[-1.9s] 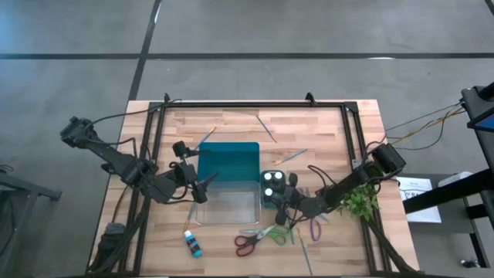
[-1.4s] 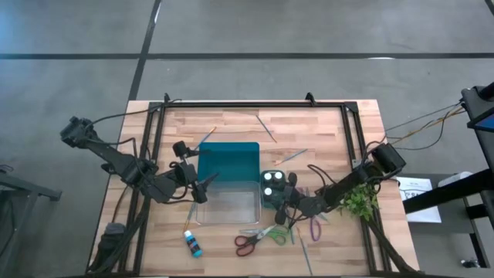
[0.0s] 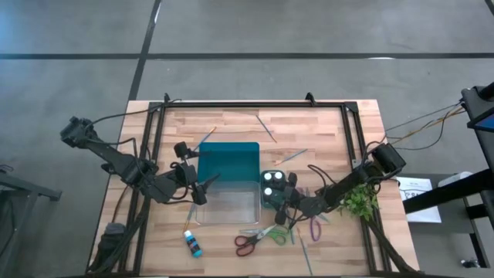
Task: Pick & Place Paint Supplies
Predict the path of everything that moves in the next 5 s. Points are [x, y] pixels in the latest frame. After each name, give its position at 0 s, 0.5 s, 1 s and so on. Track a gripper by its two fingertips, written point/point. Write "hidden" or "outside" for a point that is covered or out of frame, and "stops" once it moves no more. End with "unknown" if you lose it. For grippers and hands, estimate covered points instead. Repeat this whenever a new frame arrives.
robot's left gripper: [213, 152]/[220, 174] [213, 152]/[221, 174] [213, 153]/[221, 174] [213, 153]/[221, 175] [213, 153]/[221, 175] [217, 171]/[220, 194] [202, 205]/[198, 228] [183, 241]/[180, 263] [186, 250]/[185, 271] [192, 244]/[190, 265] [189, 233]/[186, 253]
robot's right gripper: [263, 196]/[267, 186] [264, 198]/[267, 187] [264, 199]/[268, 188] [268, 198]/[272, 187] [275, 200]/[279, 189] [285, 203]/[288, 190] [290, 209]/[293, 196] [296, 220]/[297, 206] [296, 223]/[296, 209] [298, 233]/[297, 218] [298, 241]/[295, 225]

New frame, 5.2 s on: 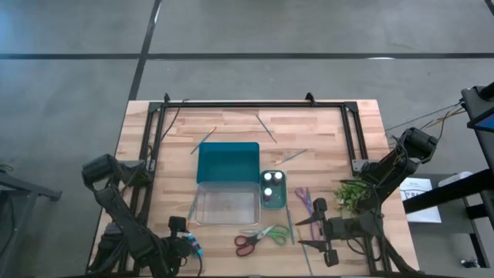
blue paint bottle: [194, 246] [195, 253] [196, 255] [197, 248] [198, 250] stops
robot's left gripper: [189, 232]/[186, 252] [195, 243]/[191, 264] [196, 244]/[195, 265] [189, 243]/[200, 256] [193, 249]/[204, 260] [192, 253]/[203, 264] [189, 256]/[198, 262] [194, 258]/[199, 262] [195, 257]/[200, 261] [197, 251]/[202, 255] [188, 249]/[194, 254]

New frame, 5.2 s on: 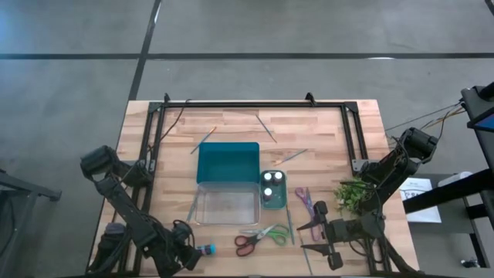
robot's left gripper: [187, 250]/[193, 254] [181, 254]/[185, 259] [185, 260]/[188, 263] [189, 263]/[189, 263] [188, 253]/[188, 253] [193, 240]/[193, 240] [194, 267]/[194, 267] outside [191, 266]/[206, 262] [198, 258]/[212, 255] [195, 254]/[210, 248]
robot's right gripper: [301, 246]/[297, 230] [300, 246]/[297, 230] [300, 246]/[297, 230] [300, 246]/[297, 230] [300, 246]/[297, 230] [300, 246]/[297, 230] [300, 246]/[297, 231] [301, 249]/[297, 233] [312, 263]/[306, 247] [315, 264]/[309, 248] [320, 263]/[313, 249]

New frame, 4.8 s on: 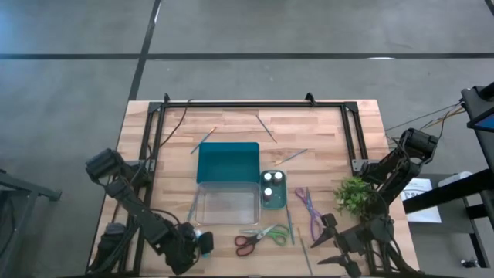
blue paint bottle: [201, 244] [198, 243] [195, 242] [192, 241] [190, 241] [189, 241] [189, 241] [201, 245] [225, 252] [232, 252] [240, 252]
robot's left gripper: [196, 256]/[210, 251] [186, 255]/[202, 252] [178, 252]/[194, 251] [182, 247]/[191, 250] [179, 246]/[187, 250] [181, 243]/[189, 249] [183, 243]/[188, 246] [194, 249]/[197, 255] [224, 251]/[224, 258] [242, 241]/[242, 249] [245, 245]/[244, 253]
robot's right gripper: [318, 263]/[311, 248] [321, 263]/[314, 248] [323, 263]/[315, 249] [323, 264]/[315, 249] [323, 263]/[315, 248] [323, 263]/[315, 248] [323, 263]/[315, 248] [323, 264]/[316, 249] [298, 255]/[294, 240] [267, 264]/[264, 249] [252, 260]/[250, 244]

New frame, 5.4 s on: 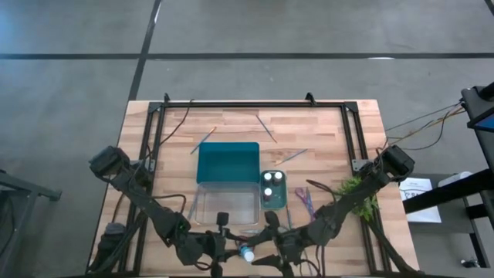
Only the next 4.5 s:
blue paint bottle: [245, 252] [249, 249] [248, 250] [248, 251] [258, 252] [271, 237] [280, 210] [282, 198] [280, 200] [287, 205]
robot's left gripper: [247, 243]/[246, 251] [250, 240]/[249, 248] [250, 241]/[249, 249] [250, 241]/[249, 249] [246, 227]/[243, 253] [223, 232]/[219, 259] [217, 227]/[216, 254] stops
robot's right gripper: [251, 262]/[247, 246] [250, 260]/[245, 244] [249, 259]/[245, 247] [249, 259]/[247, 252] [255, 263]/[252, 255] [278, 242]/[279, 235] [284, 206]/[286, 200] [281, 196]/[282, 190] [276, 199]/[276, 193] [290, 211]/[287, 206]

